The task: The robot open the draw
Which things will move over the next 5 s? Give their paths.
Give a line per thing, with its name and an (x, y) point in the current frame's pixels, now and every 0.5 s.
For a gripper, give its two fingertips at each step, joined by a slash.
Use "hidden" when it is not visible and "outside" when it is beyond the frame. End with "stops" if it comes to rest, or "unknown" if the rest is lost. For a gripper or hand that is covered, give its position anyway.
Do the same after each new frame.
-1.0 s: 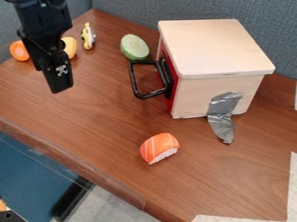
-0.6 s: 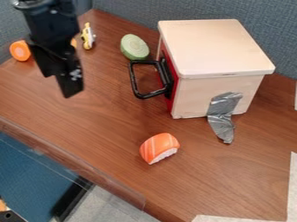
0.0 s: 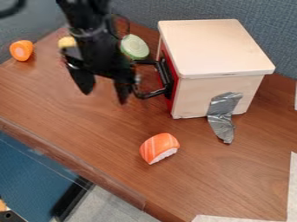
red-fronted wooden drawer with black handle: (194, 75) (194, 75) (194, 75) (194, 75) (194, 75) (192, 75) (179, 76) (165, 77) (150, 77) (138, 77) (135, 78)
black robot gripper: (123, 103)/(87, 94) (145, 90)/(108, 87) (154, 77)/(119, 79) (153, 84)/(119, 85) (147, 91)/(122, 92) (137, 95)/(127, 95) (121, 95)/(111, 95) (105, 95)/(95, 95) (88, 95)/(79, 95) (76, 92)/(64, 92) (79, 79)/(57, 79)

